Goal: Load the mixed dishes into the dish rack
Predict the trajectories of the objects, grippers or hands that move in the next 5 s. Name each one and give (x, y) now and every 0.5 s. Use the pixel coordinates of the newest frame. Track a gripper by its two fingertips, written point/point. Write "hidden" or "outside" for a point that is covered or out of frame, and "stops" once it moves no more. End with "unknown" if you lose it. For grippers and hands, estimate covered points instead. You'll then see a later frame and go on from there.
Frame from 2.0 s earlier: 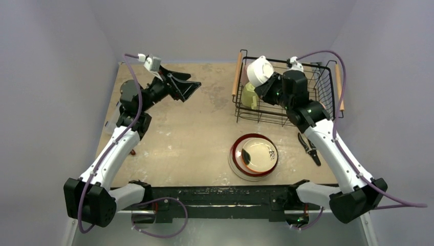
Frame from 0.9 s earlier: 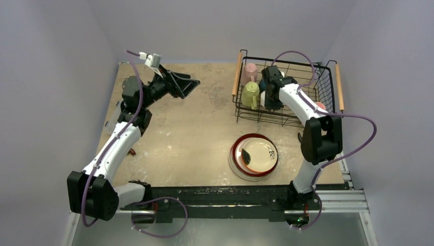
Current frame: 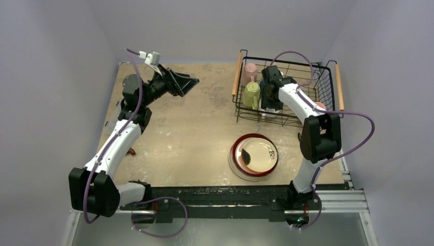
cream plate with dark patch: (258, 155) (258, 155) (258, 155) (258, 155) (258, 155) (258, 155) (259, 155) (259, 155) (258, 149) (257, 148) (255, 143)
left gripper: (199, 80)/(190, 76) (203, 82)/(194, 77) (236, 119)/(227, 108) (245, 143)/(248, 124) (248, 149)/(257, 128) (247, 150)/(258, 130) (244, 152)/(254, 137) (244, 153)/(248, 147) (245, 152)/(251, 145) (247, 153)/(260, 133) (249, 146)/(256, 130)
right gripper: (262, 109)/(278, 109) (273, 113)/(285, 119) (265, 136)/(277, 146) (265, 148)/(278, 159) (267, 153)/(279, 162) (269, 153)/(279, 160) (271, 154)/(277, 158) (273, 153)/(276, 155) (273, 151)/(276, 153) (272, 149)/(275, 151) (272, 142)/(275, 145)

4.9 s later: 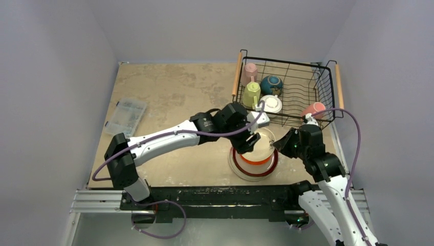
cream plate with dark patch: (256, 145) (250, 135) (249, 129) (245, 127) (238, 121) (231, 116) (233, 120) (235, 125) (243, 115) (262, 93) hidden
left gripper: (250, 150)/(259, 135) (239, 118)/(231, 94) (245, 124)/(241, 118) (241, 122)/(238, 118) (232, 122)/(232, 114) (222, 123)/(226, 111) (224, 125)/(229, 114) (227, 125)/(231, 118) (228, 119)/(223, 113) (221, 106)/(208, 103) (216, 101)/(204, 98)
right gripper: (273, 143)/(276, 146) (267, 132)/(270, 135) (267, 126)/(271, 130) (264, 125)/(274, 136) (248, 122)/(259, 132) (232, 119)/(243, 127) (246, 118)/(256, 133) (243, 121)/(255, 132) (254, 113)/(261, 119) (275, 95)/(278, 99) (294, 79)/(299, 82)

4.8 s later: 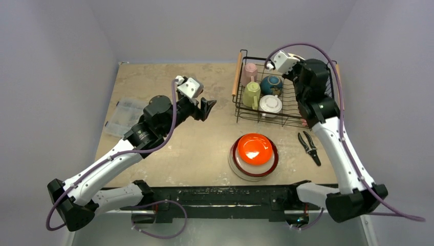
left gripper: (216, 101)/(204, 99) (217, 101)/(205, 96) (220, 102)/(207, 92) (221, 103)/(208, 92) (222, 103)/(207, 91) (221, 102)/(207, 90) (221, 102)/(206, 89) (221, 101)/(205, 88) (220, 100)/(203, 87) (220, 99)/(201, 85) (220, 99)/(200, 84)
right gripper: (295, 78)/(299, 82) (293, 82)/(297, 84) (289, 84)/(294, 86) (287, 84)/(292, 86) (286, 84)/(291, 86) (286, 84)/(290, 87) (285, 84)/(290, 87) (285, 84)/(290, 87) (285, 84)/(291, 88) (284, 84)/(293, 93) (284, 89)/(292, 104)

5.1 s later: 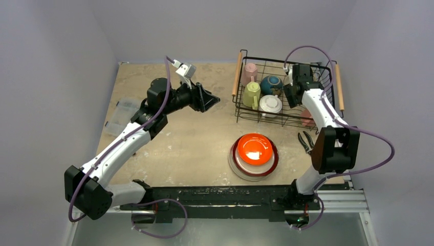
right gripper: (285, 90)/(292, 107) (307, 99)/(320, 104) (306, 101)/(319, 107) (305, 103)/(319, 108) (306, 101)/(320, 106) (307, 104)/(321, 105) (307, 109)/(322, 107) (306, 110)/(321, 107) (305, 109)/(320, 106) stops

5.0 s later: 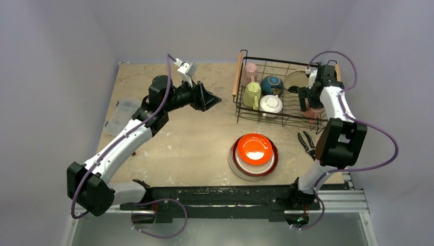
salmon pink mug: (313, 112) (312, 111) (311, 109) (307, 109) (303, 110) (298, 110) (294, 111) (290, 111) (285, 112) (281, 112) (277, 113)
right gripper: (302, 111)/(319, 108) (307, 111)/(319, 109) (307, 110)/(319, 107) (302, 108)/(315, 106) (297, 106)/(309, 104) (292, 105)/(304, 103) (287, 103)/(299, 102) (282, 102)/(293, 101) (277, 100)/(288, 99) (271, 98)/(283, 98) (266, 97)/(277, 97)

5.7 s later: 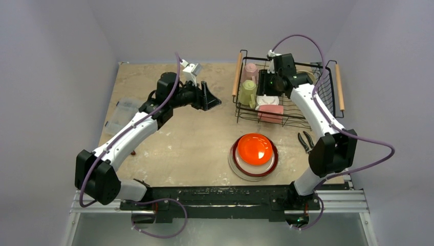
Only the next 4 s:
right gripper: (259, 94)/(270, 95) (250, 105)/(260, 105) (248, 97)/(258, 97) (248, 94)/(260, 93) (259, 106)/(270, 101) (263, 110)/(274, 106) (264, 103)/(275, 102) (269, 104)/(281, 108) (272, 103)/(284, 111)

